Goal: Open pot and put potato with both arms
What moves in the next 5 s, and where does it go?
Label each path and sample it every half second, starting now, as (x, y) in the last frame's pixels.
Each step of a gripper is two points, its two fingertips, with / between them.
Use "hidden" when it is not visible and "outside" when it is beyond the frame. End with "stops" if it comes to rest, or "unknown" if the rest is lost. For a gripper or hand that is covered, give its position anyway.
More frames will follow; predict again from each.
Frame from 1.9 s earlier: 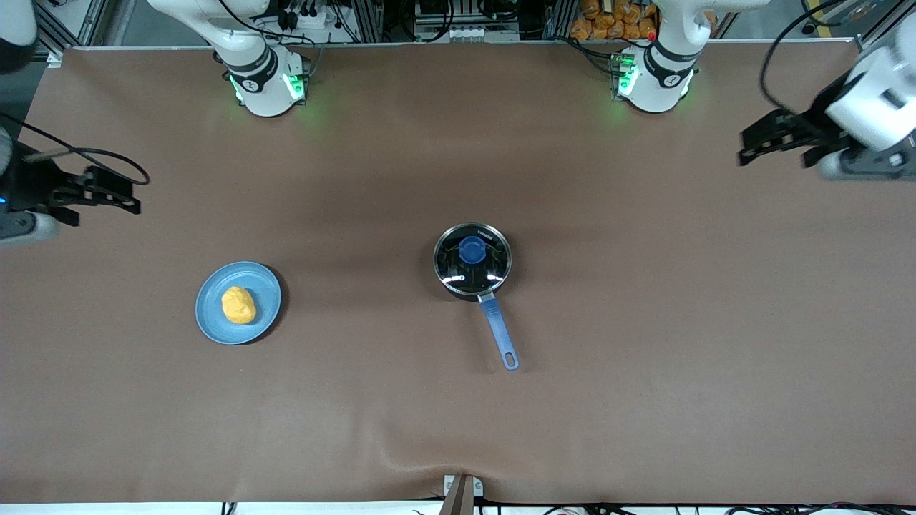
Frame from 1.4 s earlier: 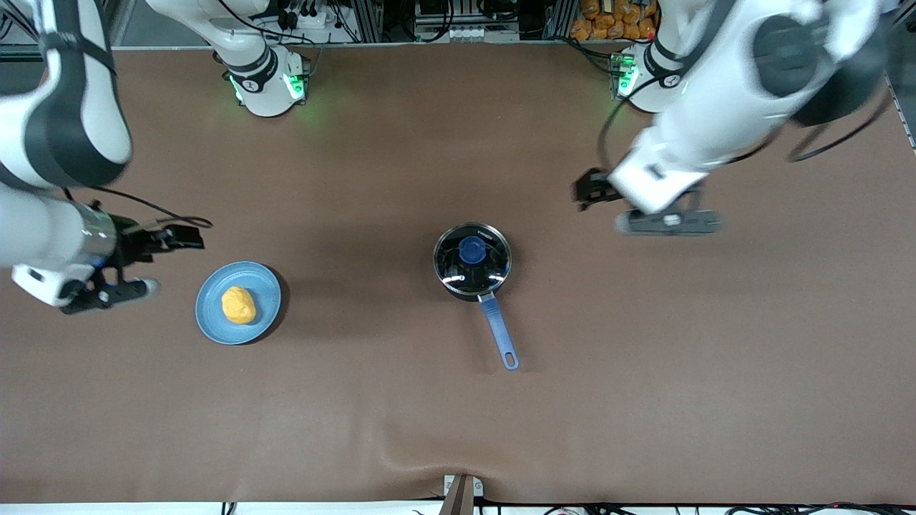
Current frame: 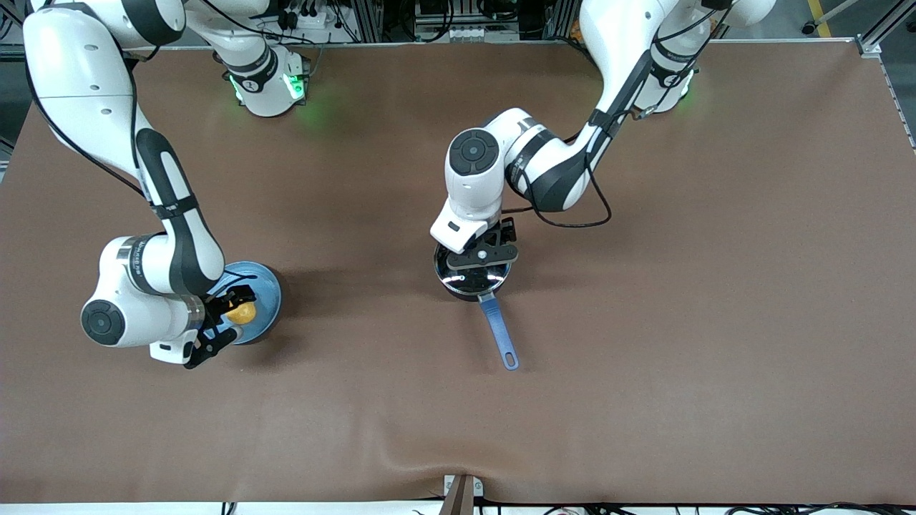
yellow potato: (239, 305) (239, 305) (239, 305) (275, 301) (313, 296) (381, 272) (452, 255) hidden hidden hidden hidden
glass lid with blue knob: (472, 259) (472, 259) (472, 259) (533, 262) (595, 265) (680, 278) (700, 292) (685, 293) (673, 296) stops
robot's left gripper: (455, 250)/(496, 245) (454, 252)/(494, 247) (457, 254)/(489, 250) (460, 251)/(486, 247) (557, 251)/(589, 246) (674, 277)/(705, 274) (694, 291)/(721, 289) (678, 292)/(702, 290) (667, 295)/(693, 293) (700, 296)/(746, 294) (753, 244)/(807, 239)
robot's right gripper: (220, 319)/(250, 297) (225, 319)/(255, 298) (231, 316)/(248, 302) (234, 319)/(252, 306) (286, 313)/(306, 302) (372, 278)/(395, 271) (437, 247)/(461, 241) (461, 255)/(485, 251) (463, 262)/(485, 257) (464, 266)/(490, 261) (457, 272)/(495, 266)

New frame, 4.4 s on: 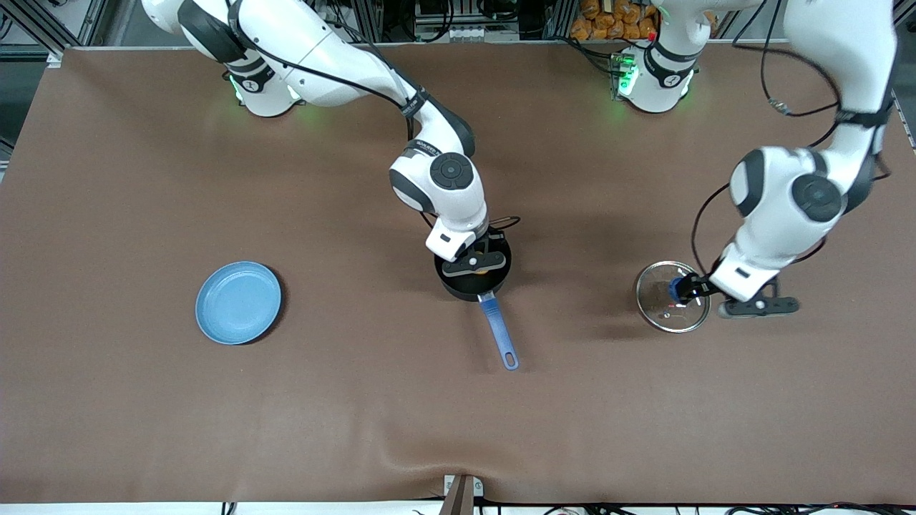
robot's left gripper: (684, 303)/(726, 301) (742, 255)/(794, 250) (773, 220)/(831, 215) (777, 206)/(836, 200) (787, 194)/(848, 189) (789, 172)/(851, 166) (790, 159)/(851, 153) (783, 157)/(844, 152) (786, 155)/(847, 149) (782, 151)/(843, 146) (776, 154)/(836, 149)
robot's right gripper: (466, 265)/(488, 260) (460, 269)/(497, 262) (404, 271)/(449, 271) (245, 297)/(298, 292) (137, 273)/(192, 266) (78, 262)/(136, 254) (71, 261)/(130, 254) (62, 263)/(123, 257) (63, 261)/(124, 255) (49, 232)/(113, 227) (60, 224)/(124, 217)

